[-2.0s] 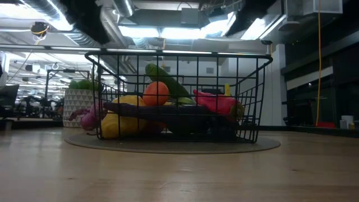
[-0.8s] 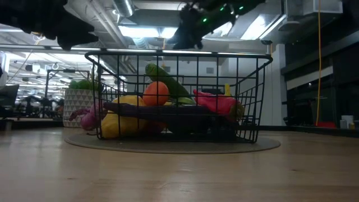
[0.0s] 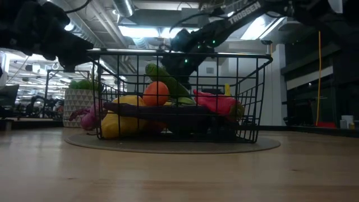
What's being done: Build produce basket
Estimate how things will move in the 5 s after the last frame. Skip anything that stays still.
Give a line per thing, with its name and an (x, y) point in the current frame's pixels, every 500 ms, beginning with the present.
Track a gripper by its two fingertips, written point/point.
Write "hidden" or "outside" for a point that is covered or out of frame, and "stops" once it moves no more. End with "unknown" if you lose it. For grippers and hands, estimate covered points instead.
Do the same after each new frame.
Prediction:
green grape bunch: hidden hidden hidden hidden hidden hidden (165, 79) (170, 54) (180, 33) (190, 12) (203, 6)
robot's left gripper: (99, 56)/(93, 47) (99, 58)/(93, 50) (99, 59)/(93, 50) (99, 59)/(93, 51) (98, 66)/(92, 58) (96, 71)/(92, 64) (96, 72)/(91, 65) (96, 73)/(91, 66) (94, 55)/(84, 48) (98, 62)/(92, 56) (98, 65)/(92, 59)
robot's right gripper: (157, 91)/(163, 96) (158, 101)/(164, 104) (159, 115)/(164, 115) (160, 124)/(162, 121) (158, 123)/(160, 120) (156, 104)/(156, 104) (163, 74)/(163, 74) (178, 27)/(178, 27) (197, 1)/(197, 1) outside outside

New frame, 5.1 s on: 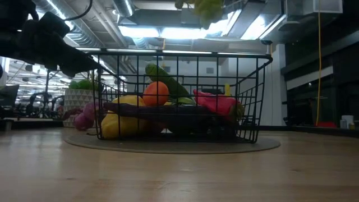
green grape bunch: (206, 7) (206, 10) (204, 91) (203, 92) stops
green cucumber: (169, 85) (169, 85) (168, 85) (161, 88) (154, 91) (150, 93) stops
robot's right gripper: outside outside outside/(215, 4) outside/(215, 4) outside/(214, 4) outside (181, 3)/(180, 11) (173, 28)/(175, 34) (167, 30)/(172, 35) (184, 32)/(188, 36) (241, 14)/(243, 19)

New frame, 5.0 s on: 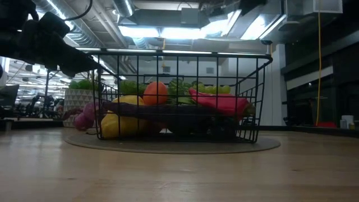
robot's left gripper: (98, 65)/(92, 59) (98, 65)/(92, 59) (98, 65)/(92, 59) (98, 65)/(92, 59) (98, 65)/(92, 59) (98, 65)/(92, 59) (98, 65)/(92, 59) (98, 65)/(92, 59) (98, 65)/(92, 59) (100, 56)/(94, 49) outside
robot's right gripper: (241, 14)/(243, 19) outside/(269, 11) (263, 28)/(258, 37) (275, 32)/(270, 39) (276, 56)/(271, 62) (275, 71)/(271, 76) stops

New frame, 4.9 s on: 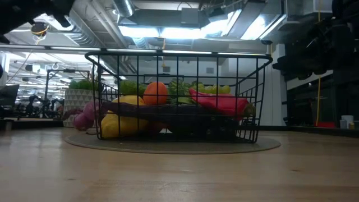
string of red onions: (107, 117) (107, 117) (107, 117) (108, 117) (109, 118) (111, 116) (117, 105) (123, 94) (153, 59) (168, 27) (170, 31)
robot's left gripper: outside (83, 18)/(86, 5) (112, 42)/(120, 36) (107, 80)/(114, 79) (97, 102)/(104, 102) (101, 120)/(108, 121) (105, 121)/(106, 121) (121, 92)/(121, 92) (145, 55)/(145, 55) (157, 23)/(157, 23) (149, 27)/(149, 27)

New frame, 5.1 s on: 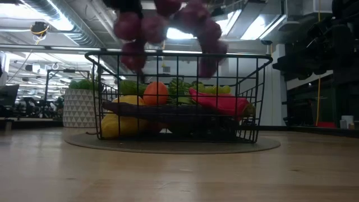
string of red onions: (171, 33) (178, 55) (180, 63) (182, 68) stops
robot's left gripper: (150, 32)/(150, 32) (150, 60)/(150, 60) (151, 69)/(151, 69) (150, 69)/(149, 69) (148, 32)/(146, 29) (144, 7)/(142, 2) (116, 5)/(114, 0) outside (87, 11)/(84, 6) (87, 43)/(88, 41) (87, 45)/(87, 42)

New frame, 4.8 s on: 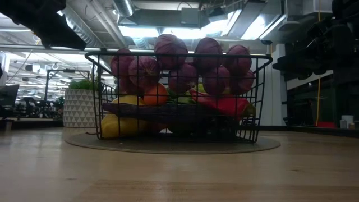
robot's left gripper: (86, 45)/(88, 43) (85, 44)/(85, 39) (88, 70)/(88, 67) (89, 74)/(84, 71) (88, 78)/(82, 75) (93, 59)/(87, 54) stops

